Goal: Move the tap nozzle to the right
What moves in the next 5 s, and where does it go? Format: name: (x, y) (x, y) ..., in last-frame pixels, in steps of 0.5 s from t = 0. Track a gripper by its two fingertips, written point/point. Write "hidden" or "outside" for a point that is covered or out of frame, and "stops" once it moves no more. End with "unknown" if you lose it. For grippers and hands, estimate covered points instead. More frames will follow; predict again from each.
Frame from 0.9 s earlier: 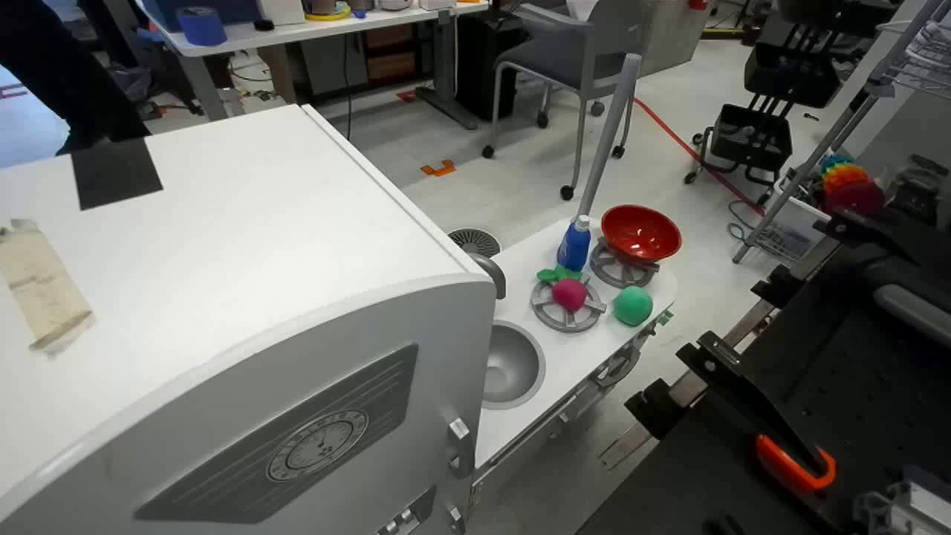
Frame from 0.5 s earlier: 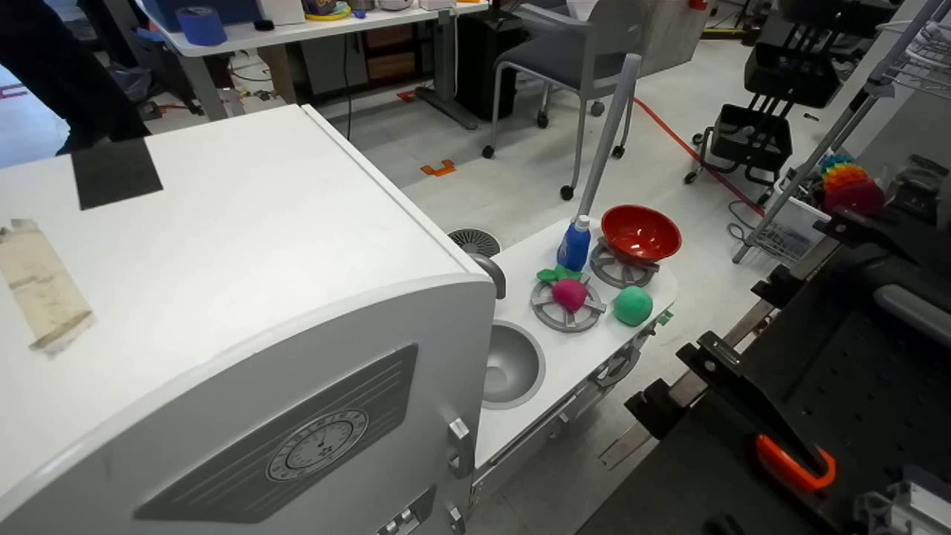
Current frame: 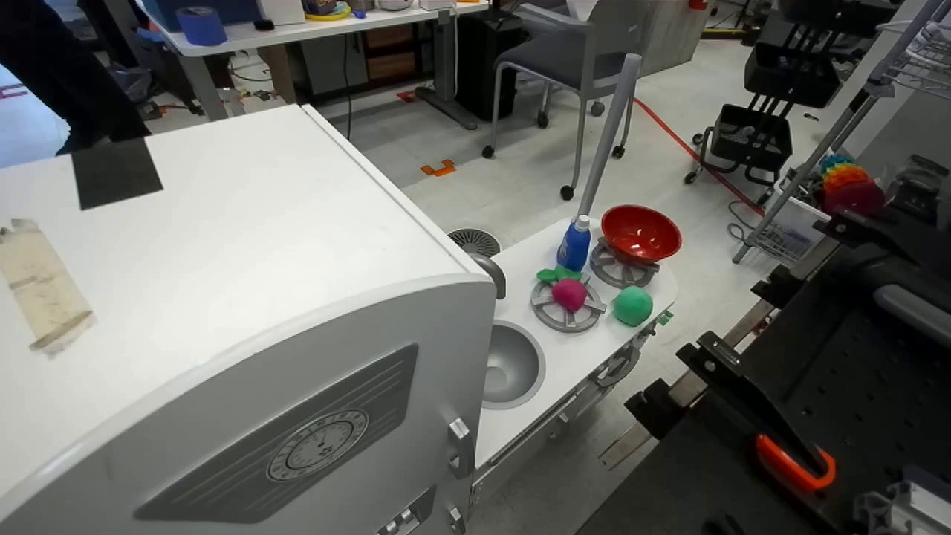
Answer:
gripper: outside outside outside (703, 9)/(609, 28) (633, 151)/(567, 171) (593, 199)/(535, 221) (583, 230)/(538, 264) (539, 233)/(497, 268) (521, 238)/(483, 276) (514, 237)/(475, 272) (521, 229)/(481, 263)

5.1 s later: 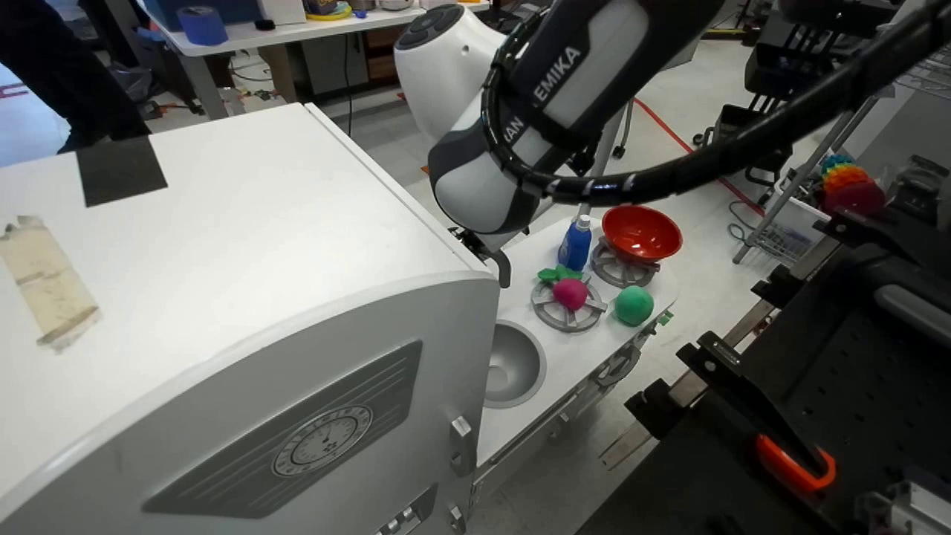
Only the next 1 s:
gripper: (523, 231)/(484, 264) (541, 233)/(501, 264) (545, 231)/(503, 262)

